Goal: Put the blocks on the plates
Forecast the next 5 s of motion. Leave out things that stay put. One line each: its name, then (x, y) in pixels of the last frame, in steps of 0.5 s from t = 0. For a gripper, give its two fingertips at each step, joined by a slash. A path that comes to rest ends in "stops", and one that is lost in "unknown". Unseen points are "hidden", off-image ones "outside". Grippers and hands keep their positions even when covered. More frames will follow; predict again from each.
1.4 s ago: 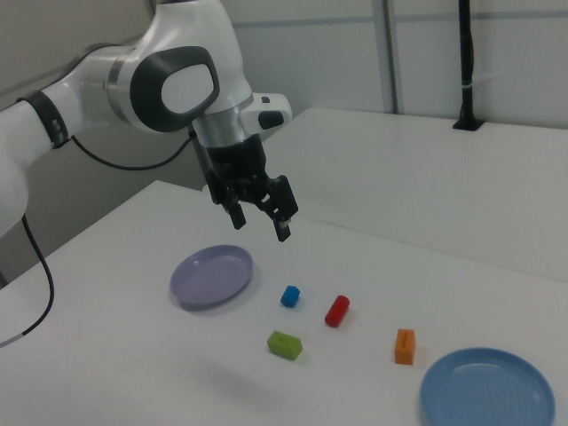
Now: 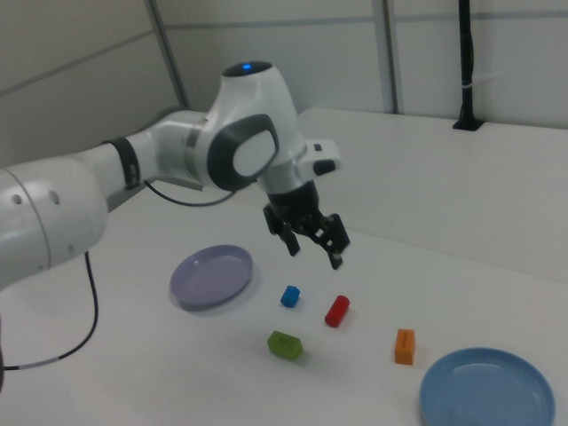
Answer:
orange block: (405, 347) (405, 347) (405, 347) (405, 347) (406, 348) (406, 349) (437, 352) (456, 362) (461, 381) (466, 399) (468, 406)
gripper: (335, 265)/(297, 253) (396, 305)/(354, 294) (411, 329)/(370, 318) (427, 342)/(385, 331) (420, 347)/(397, 340) (418, 347)/(402, 344) (431, 322)/(415, 318) (487, 393)/(469, 385) (493, 402)/(469, 391) (462, 363)/(415, 343) (353, 346)/(324, 322)

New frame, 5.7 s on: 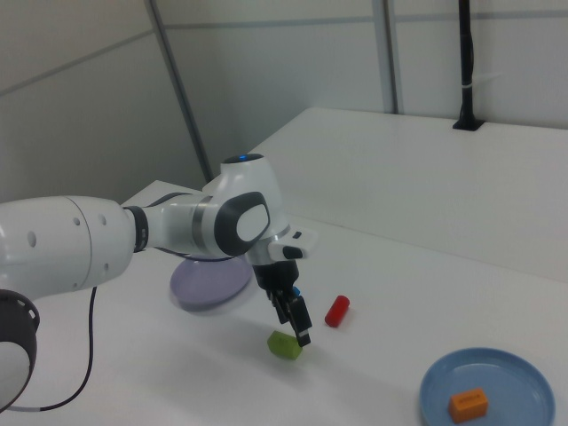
green block: (285, 345) (285, 345) (289, 343) (309, 334) (329, 324) (370, 331) (437, 361) (477, 377) (480, 375) stops
red cylinder block: (337, 311) (337, 311) (337, 311) (337, 311) (337, 311) (337, 311) (337, 311) (337, 311) (337, 311) (336, 309) (330, 300)
gripper: (305, 344)/(287, 323) (310, 335)/(276, 328) (300, 345)/(264, 340) (300, 350)/(267, 346) (302, 339)/(277, 333) (411, 343)/(384, 327) (483, 385)/(455, 363) (483, 372)/(442, 342) (376, 316)/(340, 298) (344, 319)/(315, 304) (342, 320)/(327, 312)

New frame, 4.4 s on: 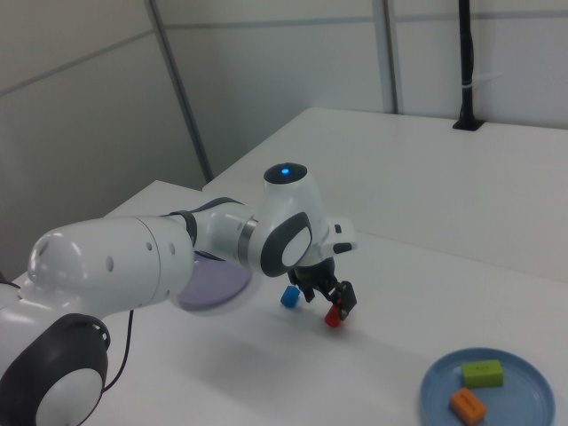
red cylinder block: (337, 311) (331, 302) (325, 292) (290, 281) (247, 269) (232, 268) (236, 274) stops
small blue cube: (290, 296) (290, 296) (290, 296) (290, 296) (290, 296) (290, 296) (290, 296) (291, 297) (292, 297) (274, 295) (243, 292)
gripper: (344, 315)/(312, 299) (344, 322)/(323, 311) (338, 310)/(326, 304) (274, 270)/(263, 265) (235, 263)/(224, 260) (237, 272)/(218, 267) (258, 266)/(228, 259) (294, 296)/(265, 287) (301, 303)/(284, 297) (290, 280)/(277, 276) (227, 263)/(214, 261)

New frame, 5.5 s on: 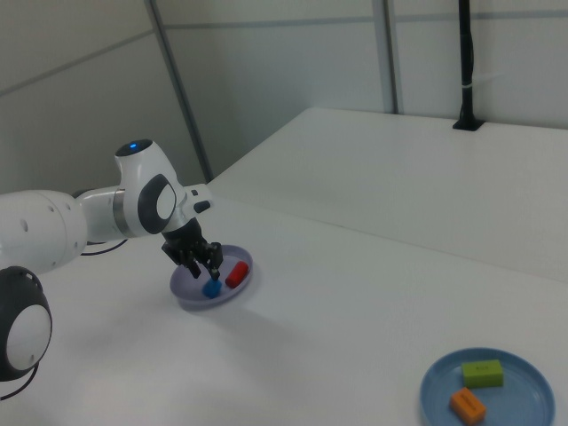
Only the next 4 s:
gripper: (216, 277)/(200, 275) (222, 262)/(192, 257) (279, 257)/(250, 249) (252, 254)/(222, 238) (259, 262)/(229, 239) (260, 262)/(229, 240) (260, 263)/(229, 240) (262, 265)/(231, 243) (263, 267)/(232, 245)

